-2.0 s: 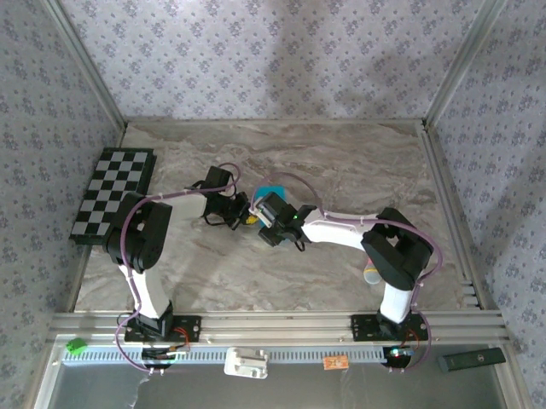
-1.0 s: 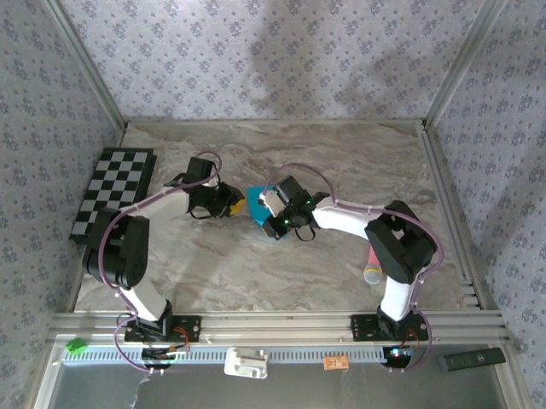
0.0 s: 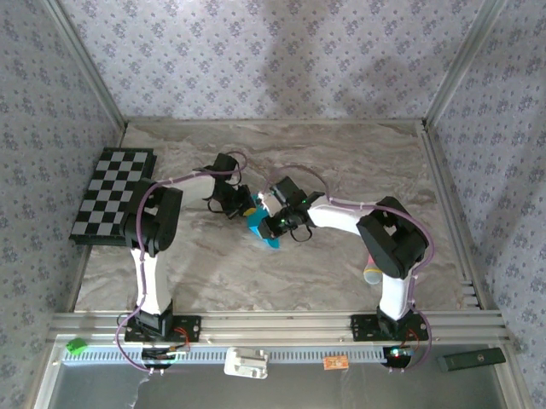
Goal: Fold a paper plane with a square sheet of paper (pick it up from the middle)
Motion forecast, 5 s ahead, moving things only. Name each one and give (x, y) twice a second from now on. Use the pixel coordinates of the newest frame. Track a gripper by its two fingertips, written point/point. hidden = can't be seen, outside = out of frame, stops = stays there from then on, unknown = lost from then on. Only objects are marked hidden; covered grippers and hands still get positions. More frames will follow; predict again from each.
robot's left gripper: (253, 212)/(254, 212) (253, 212)/(253, 212) (254, 212)/(254, 212) (254, 212)/(254, 212) (254, 212)/(254, 211) (250, 207)/(253, 205) (255, 217)/(258, 214) (261, 220)/(263, 218) (261, 221)/(263, 220) stops
robot's right gripper: (261, 233)/(263, 232) (268, 224)/(270, 223) (271, 223)/(273, 223) stops

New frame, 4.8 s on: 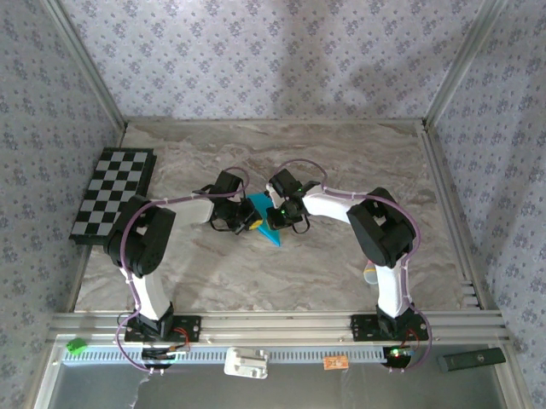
robot's right gripper: (272, 225)/(274, 225) (272, 225)/(274, 225) (272, 225)/(274, 225) (271, 225)/(274, 224) (271, 217)/(277, 216) (263, 235)/(264, 235) (266, 238)/(267, 238) (267, 234)/(268, 234) stops

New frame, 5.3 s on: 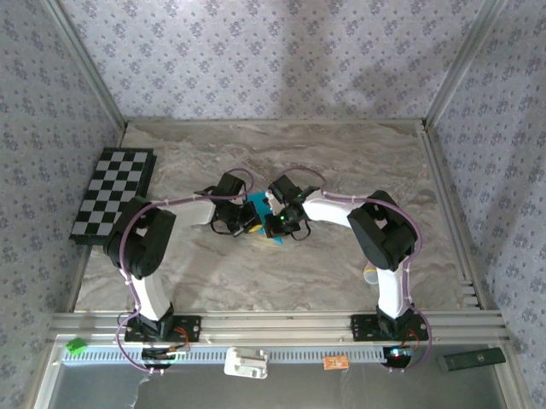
blue sheet of paper: (264, 214) (263, 214) (260, 213) (254, 213) (256, 211) stops
robot's left gripper: (260, 226)/(260, 226) (258, 228)/(258, 228) (254, 228)/(254, 228) (229, 221)/(230, 220) (248, 217)/(248, 216) (248, 221)/(248, 221) (247, 221)/(247, 221) (247, 221)/(247, 221) (247, 219)/(247, 219) (247, 217)/(247, 217) (250, 213)/(251, 213)
robot's right gripper: (269, 235)/(269, 235) (269, 235)/(270, 235) (268, 235)/(269, 235) (267, 233)/(268, 233) (263, 231)/(263, 231) (263, 230)/(264, 230) (264, 231)/(265, 231) (266, 233)/(267, 233) (279, 242)/(279, 241) (267, 227)/(267, 227) (268, 230)/(269, 230)

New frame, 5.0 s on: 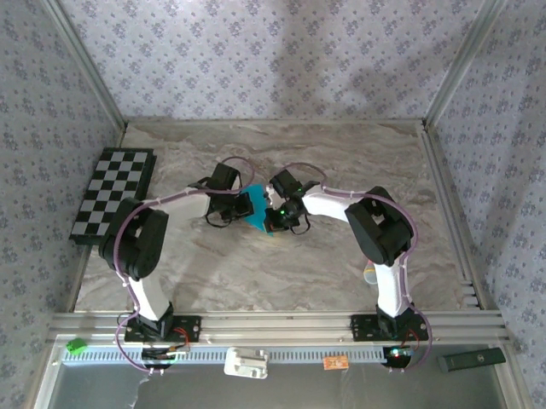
robot's left gripper: (250, 213)/(251, 213) (257, 221)/(258, 221) (236, 214)/(237, 213) (219, 210)/(227, 203) (232, 222)/(239, 213) (236, 223)/(242, 215) (241, 219)/(244, 214) (244, 212)/(247, 208) (246, 211)/(248, 208) (246, 206)/(247, 206) (247, 205)/(247, 205)
robot's right gripper: (268, 230)/(269, 230) (269, 230)/(269, 230) (269, 228)/(269, 228) (266, 222)/(270, 222) (262, 213)/(266, 212) (265, 215)/(268, 215) (265, 215)/(269, 215) (267, 214)/(269, 214) (268, 215)/(269, 215) (268, 213)/(272, 213) (271, 209)/(279, 206)

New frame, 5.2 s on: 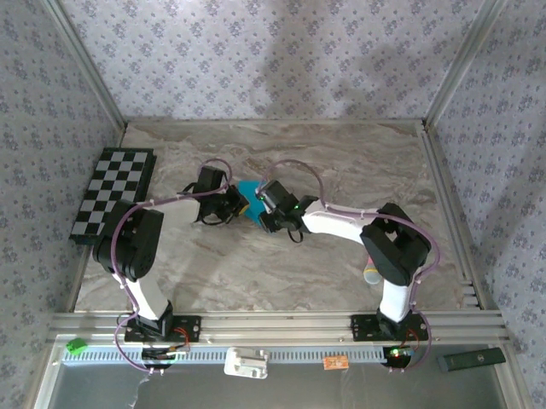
robot's left gripper: (247, 206)/(247, 206) (248, 205)/(248, 205) (248, 205)/(249, 204) (238, 204)/(241, 197) (234, 211)/(236, 207) (244, 211)/(246, 208) (246, 214)/(248, 211) (247, 216)/(249, 213) (247, 216)/(249, 213) (246, 216)/(248, 213) (241, 219)/(245, 214)

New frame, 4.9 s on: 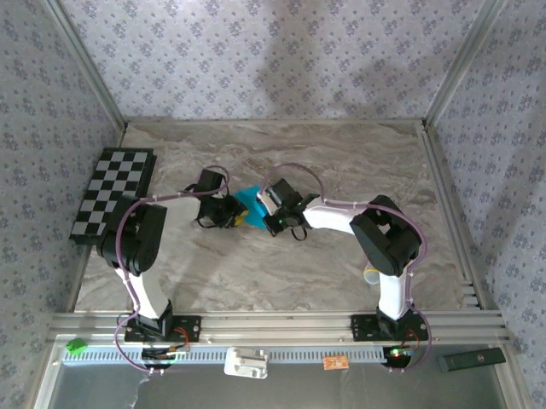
robot's left gripper: (243, 218)/(246, 214) (240, 220)/(242, 216) (239, 221)/(241, 218) (252, 211)/(254, 208) (258, 209)/(259, 208) (260, 209)/(261, 208) (255, 206)/(256, 205) (263, 205)/(264, 204) (264, 206)/(265, 205) (263, 206)/(265, 205) (256, 204)/(258, 202)

